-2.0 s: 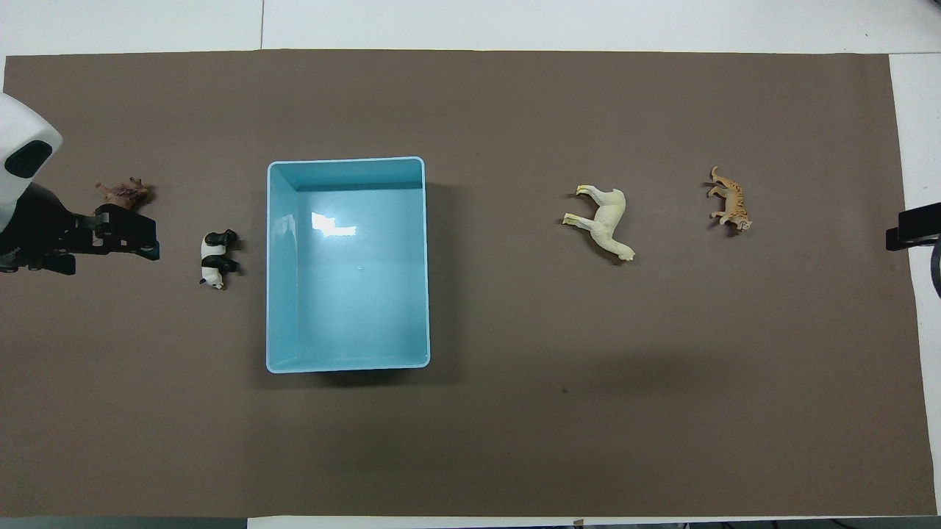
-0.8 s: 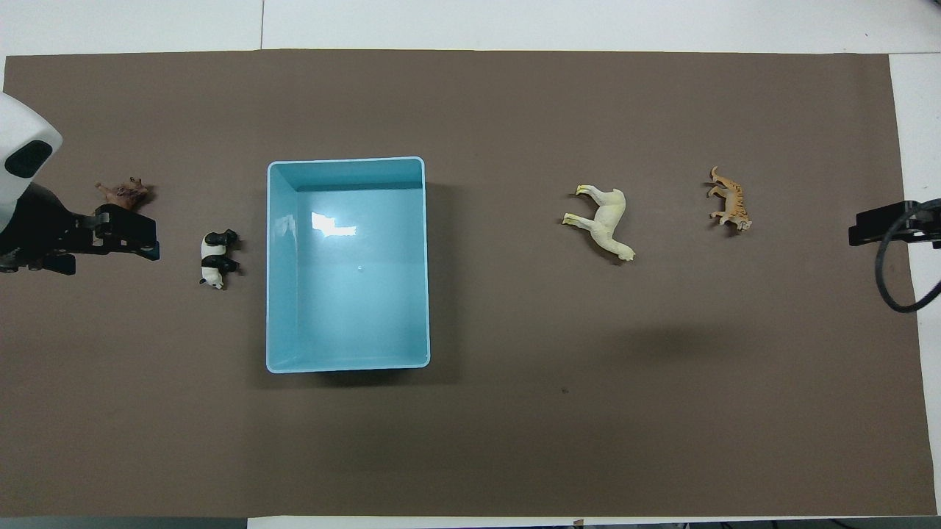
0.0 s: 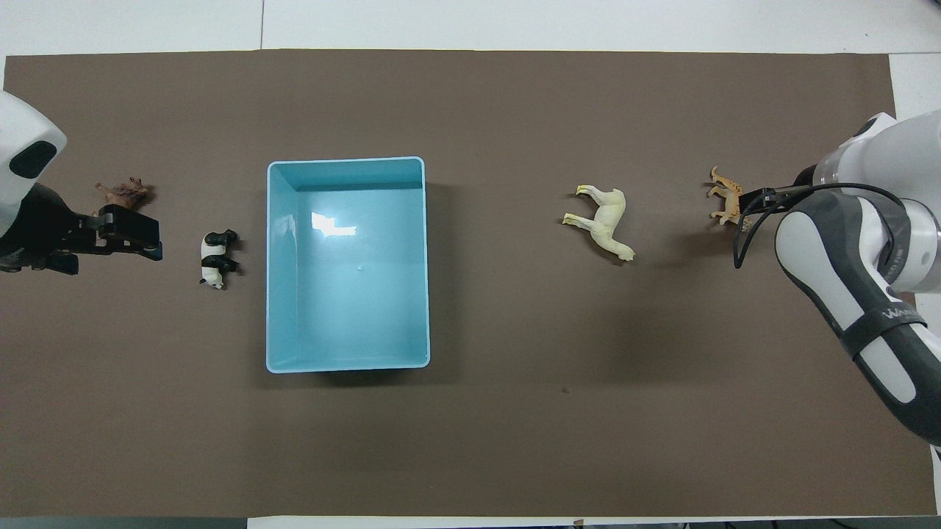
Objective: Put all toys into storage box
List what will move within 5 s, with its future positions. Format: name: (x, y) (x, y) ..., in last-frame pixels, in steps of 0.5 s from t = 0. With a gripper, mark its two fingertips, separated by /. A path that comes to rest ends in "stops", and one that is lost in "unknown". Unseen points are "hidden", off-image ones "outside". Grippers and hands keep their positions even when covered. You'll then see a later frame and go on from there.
black and white toy panda: (218, 259) (218, 259) (218, 259) (218, 259) (218, 259) (215, 257) (216, 229) (250, 206) (321, 229) (334, 234) (334, 234)
orange toy tiger: (731, 201) (731, 201) (731, 201) (731, 201) (729, 201) (728, 199) (748, 185) (728, 173) (621, 176) (448, 217) (378, 260)
robot's left gripper: (154, 251)/(76, 265) (154, 234)/(77, 250) (156, 219)/(88, 226) (211, 218)/(156, 222) (232, 239)/(182, 242) (230, 244)/(199, 247) (200, 214)/(171, 218) (301, 191)/(271, 201) (320, 197)/(269, 216) (201, 166)/(141, 167) (152, 170)/(98, 156)
robot's right gripper: (800, 205)/(744, 208) (781, 199)/(728, 204) (762, 196)/(711, 202) (758, 197)/(712, 203) (742, 202)/(714, 205) (736, 202)/(719, 204) (759, 184)/(741, 186) (783, 170)/(762, 174) (652, 176)/(629, 175) (464, 226)/(441, 225) (389, 264)/(370, 264)

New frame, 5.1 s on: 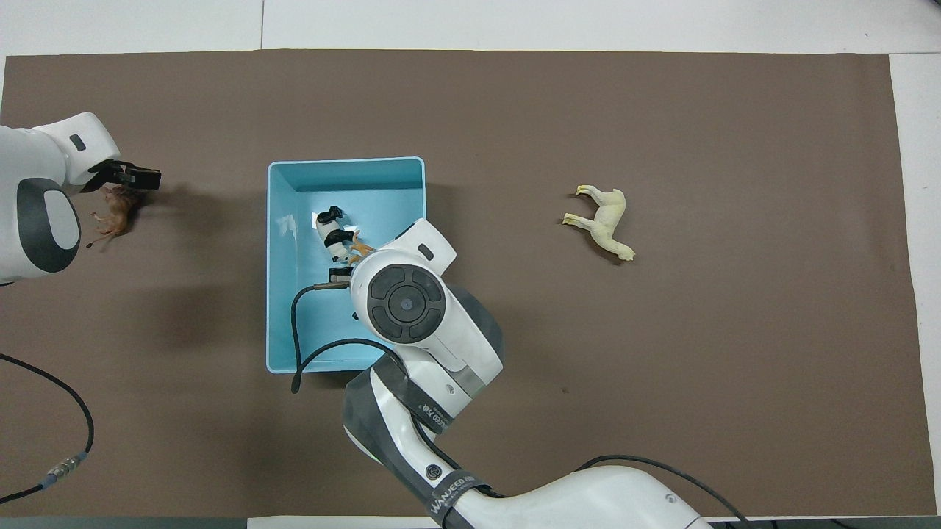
brown toy lion: (119, 209) (120, 210) (127, 211) (143, 192) (213, 162) (347, 195) (386, 244) (390, 243) hidden hidden (398, 242)
orange toy tiger: (369, 267) hidden (379, 297) (379, 297) (379, 297) (379, 297) (379, 297) (379, 297) (379, 300) stops
cream toy horse: (604, 220) (604, 220) (604, 220) hidden (604, 220) (604, 220) (580, 214) (506, 193) (370, 227) (365, 247) (366, 247)
robot's left gripper: (154, 173)/(100, 159) (129, 188)/(76, 175) (150, 206)/(99, 193) (150, 202)/(115, 194) (217, 133)/(178, 135) (360, 202)/(322, 208) (297, 201)/(235, 215) (178, 225)/(105, 233) (142, 228)/(62, 234) (127, 233)/(48, 236) (138, 230)/(62, 231)
robot's right gripper: (386, 270)/(368, 270) (416, 262)/(356, 250) (556, 186)/(496, 165) (636, 204)/(584, 183) (638, 224)/(589, 207) (636, 228)/(588, 213) (619, 225)/(596, 218) (562, 187)/(536, 179) (383, 226)/(356, 220) (373, 254)/(315, 228) (553, 163)/(488, 137)

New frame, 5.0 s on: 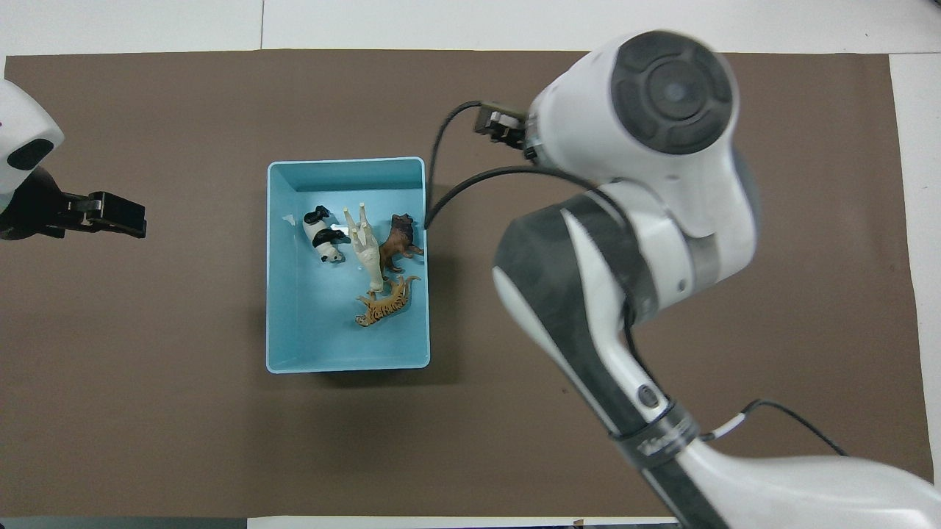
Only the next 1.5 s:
robot's right gripper: (561, 160)/(496, 135) (766, 122)/(700, 115) (894, 181)/(820, 175) outside/(898, 226)

